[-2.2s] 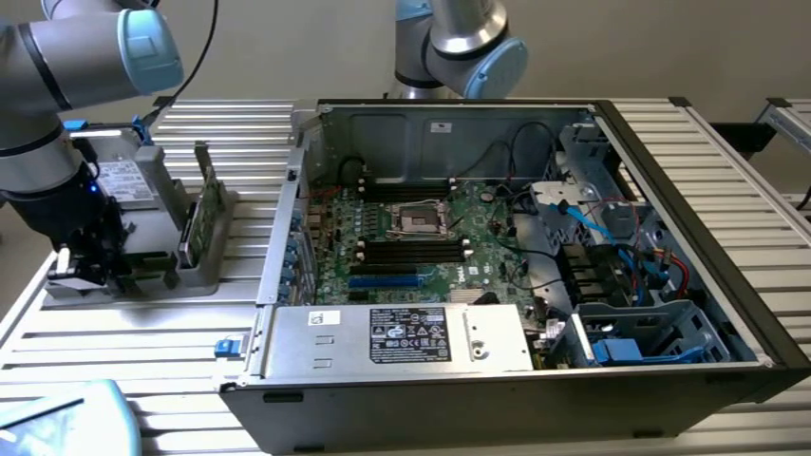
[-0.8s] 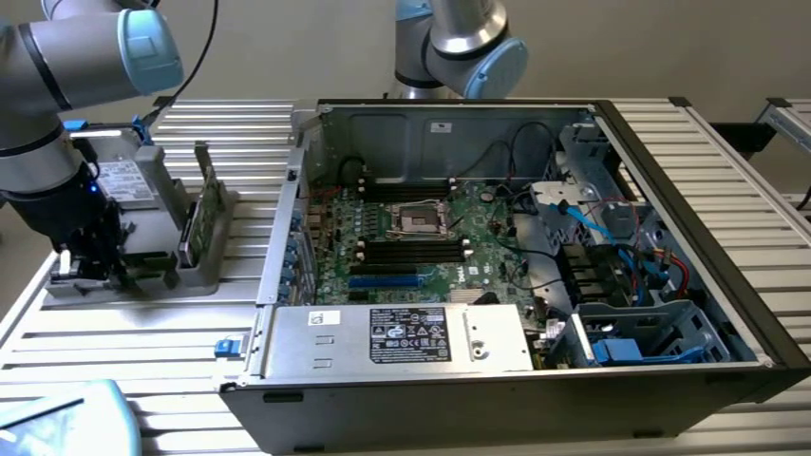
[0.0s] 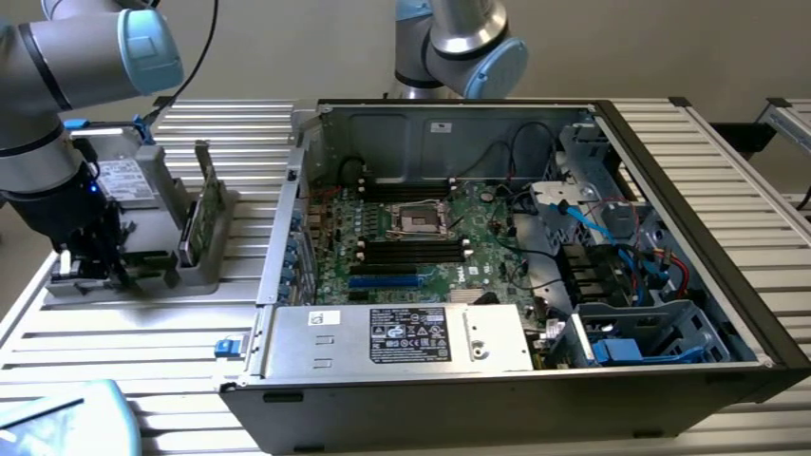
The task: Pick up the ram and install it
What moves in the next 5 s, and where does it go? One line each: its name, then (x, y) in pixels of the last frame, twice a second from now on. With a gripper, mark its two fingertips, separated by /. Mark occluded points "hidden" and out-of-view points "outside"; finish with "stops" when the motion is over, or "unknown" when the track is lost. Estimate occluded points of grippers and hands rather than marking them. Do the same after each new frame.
green RAM stick: (109, 279) (109, 279) (108, 278) (107, 275) (103, 273) (100, 270) (96, 267) (92, 262) (90, 256) (91, 248) (95, 240)
gripper: (115, 280)/(115, 283) (115, 280)/(115, 283) (115, 280)/(114, 283) (113, 278)/(112, 280) (112, 276)/(111, 278) (108, 271)/(107, 273) (104, 266)/(103, 269) (101, 261)/(100, 264) (100, 255)/(99, 257) (102, 247)/(100, 249) (106, 239)/(105, 242)

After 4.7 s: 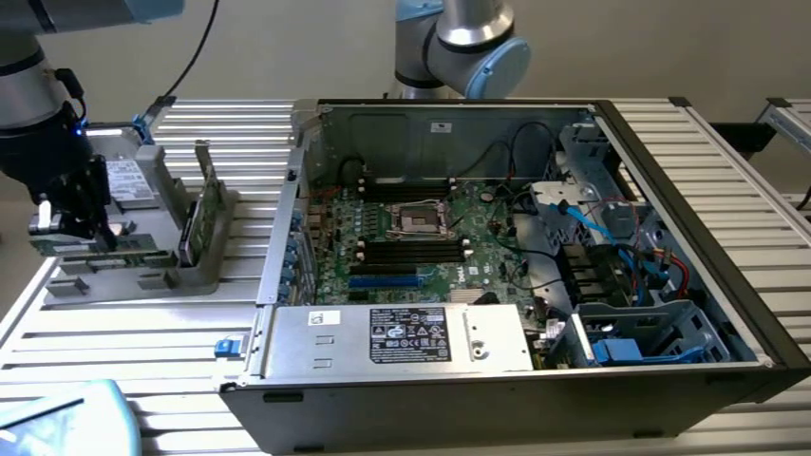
green RAM stick: (94, 244) (96, 236) (98, 227) (99, 217) (104, 208) (111, 200) (119, 195) (128, 189) (137, 184) (150, 182) (161, 179)
gripper: (104, 244)/(103, 246) (107, 236)/(106, 238) (108, 225)/(107, 228) (110, 216)/(109, 218) (116, 207)/(115, 210) (122, 199)/(121, 201) (129, 191)/(128, 193) (138, 186)/(137, 188) (151, 184)/(150, 187) (164, 183)/(163, 185) (176, 179)/(175, 181)

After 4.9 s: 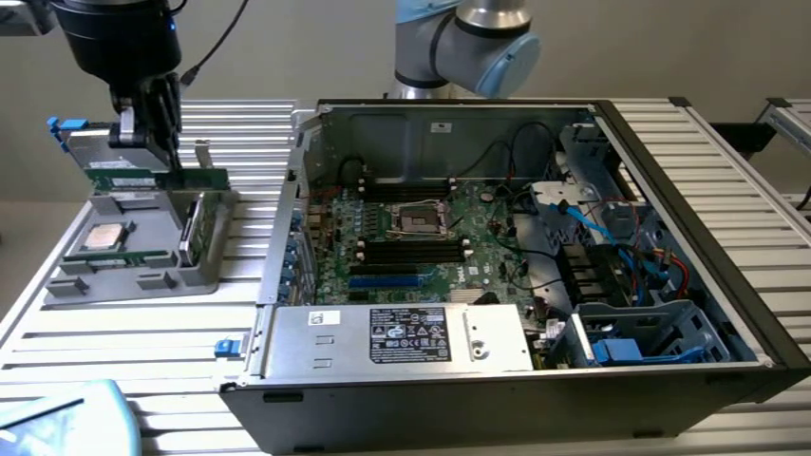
green RAM stick: (158, 180) (171, 174) (186, 170) (203, 168) (224, 167) (246, 165) (268, 165) (290, 165) (310, 164) (331, 162) (352, 160)
gripper: (173, 180)/(172, 182) (185, 174)/(185, 177) (200, 170)/(200, 173) (219, 168)/(218, 170) (239, 168)/(239, 170) (261, 167)/(261, 170) (283, 167)/(283, 169) (304, 167)/(304, 169) (322, 165)/(322, 167) (343, 163)/(344, 165) (364, 162)/(364, 164)

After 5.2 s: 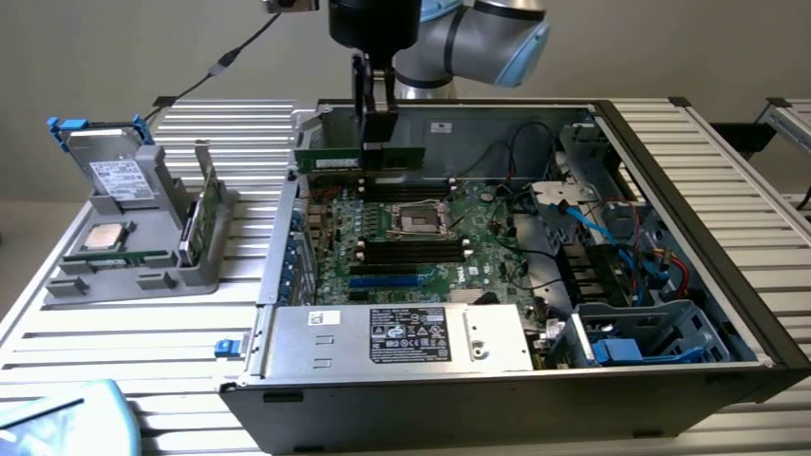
green RAM stick: (360, 160) (375, 160) (388, 160) (400, 160) (409, 163) (414, 168) (417, 173) (419, 178) (421, 182) stops
gripper: (370, 162)/(371, 164) (385, 161)/(385, 163) (398, 161)/(399, 163) (410, 162)/(411, 164) (419, 165)/(420, 166) (422, 170)/(423, 172) (425, 175)/(425, 177) (427, 180)/(427, 182) stops

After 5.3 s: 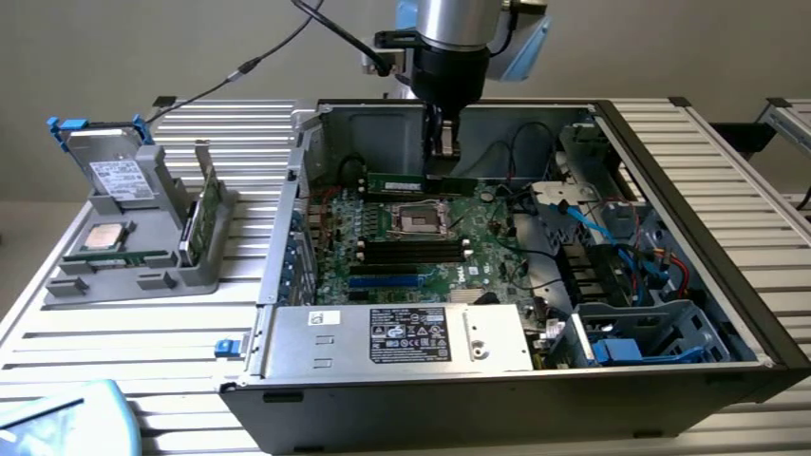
green RAM stick: (422, 185) (423, 187) (425, 190) (426, 192) (426, 192) (426, 193) (426, 194) (423, 199) (420, 204) (417, 210) (416, 216)
gripper: (429, 187)/(429, 189) (431, 189)/(431, 191) (432, 193)/(432, 195) (432, 193)/(433, 195) (432, 193)/(433, 195) (432, 193)/(433, 195) (432, 194)/(433, 196) (431, 200)/(431, 202) (427, 205)/(428, 207) (424, 210)/(424, 212) (422, 216)/(422, 218)

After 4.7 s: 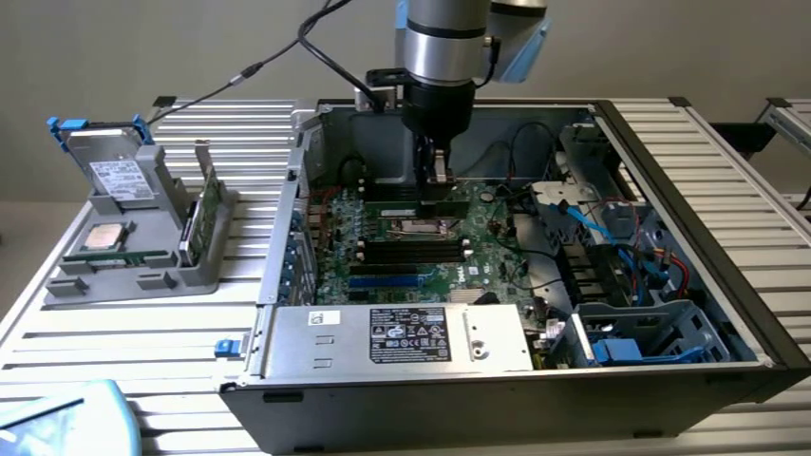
green RAM stick: (417, 210) (415, 219) (414, 225) (413, 232) (413, 236) (413, 239) stops
gripper: (423, 213)/(423, 214) (421, 219)/(421, 221) (421, 226)/(421, 228) (421, 232)/(421, 234) (420, 237)/(421, 238) (420, 241)/(420, 243) stops

